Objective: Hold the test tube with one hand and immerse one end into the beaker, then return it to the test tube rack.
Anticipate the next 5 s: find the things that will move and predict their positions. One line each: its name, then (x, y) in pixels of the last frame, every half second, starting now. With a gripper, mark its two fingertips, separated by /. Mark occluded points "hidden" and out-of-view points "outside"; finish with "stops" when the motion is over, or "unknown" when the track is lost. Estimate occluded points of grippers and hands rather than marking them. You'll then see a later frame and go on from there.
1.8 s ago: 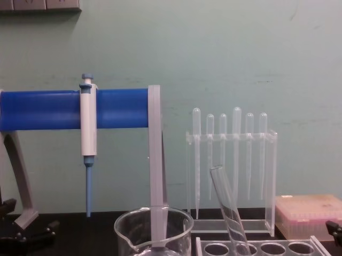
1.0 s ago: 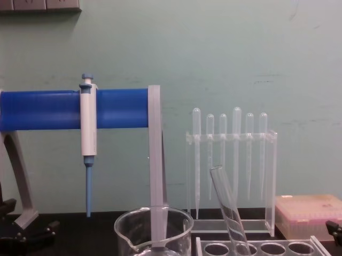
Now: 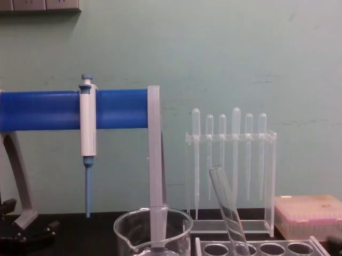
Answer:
glass test tube: (237, 234) (237, 234) (237, 234) (238, 228) (244, 202) (250, 175) (254, 169) stops
robot's right gripper: (340, 243)/outside (252, 245)/(279, 211) (217, 237)/(240, 204) (218, 231)/(233, 211) (224, 218)/(230, 211) (238, 155)/(245, 151) (243, 148)/(250, 144) stops

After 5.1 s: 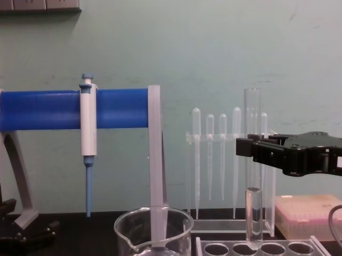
glass test tube: (253, 169) (253, 169) (253, 169) (253, 169) (226, 162) (179, 151) (151, 161) (154, 187) (156, 203) (155, 205) (155, 206)
robot's right gripper: (242, 148)/(249, 144) (242, 148)/(249, 144) (242, 148)/(249, 144) (242, 148)/(249, 144) (229, 139)/(237, 135) (156, 106)/(166, 102) (137, 142)/(148, 137) (143, 176)/(153, 171) (144, 185)/(154, 180) stops

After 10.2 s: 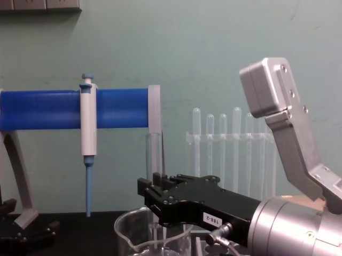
glass test tube: (155, 206) (155, 206) (155, 206) (155, 206) (155, 206) (155, 206) (155, 206) (155, 206) (155, 206) (154, 193) (151, 162)
robot's right gripper: (143, 186)/(154, 181) (143, 186)/(154, 181) (143, 186)/(154, 181) (143, 186)/(154, 181) (143, 186)/(154, 181) (143, 186)/(154, 181) (143, 186)/(154, 181) (143, 186)/(154, 181) (143, 186)/(154, 181) (143, 186)/(154, 181) (141, 164)/(152, 160)

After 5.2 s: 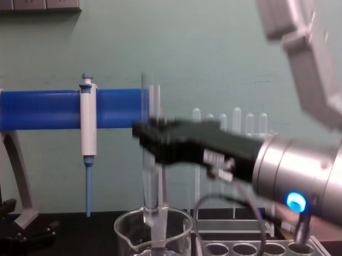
glass test tube: (150, 150) (192, 89) (254, 146) (252, 169) (251, 191) (246, 210) (239, 224) (237, 231) stops
robot's right gripper: (138, 130)/(150, 126) (183, 71)/(195, 68) (241, 125)/(252, 121) (242, 161)/(253, 158) (241, 171)/(252, 167) (231, 195)/(241, 190) (225, 206)/(235, 201) (218, 210)/(232, 202) (221, 205)/(256, 187) (322, 207)/outside outside

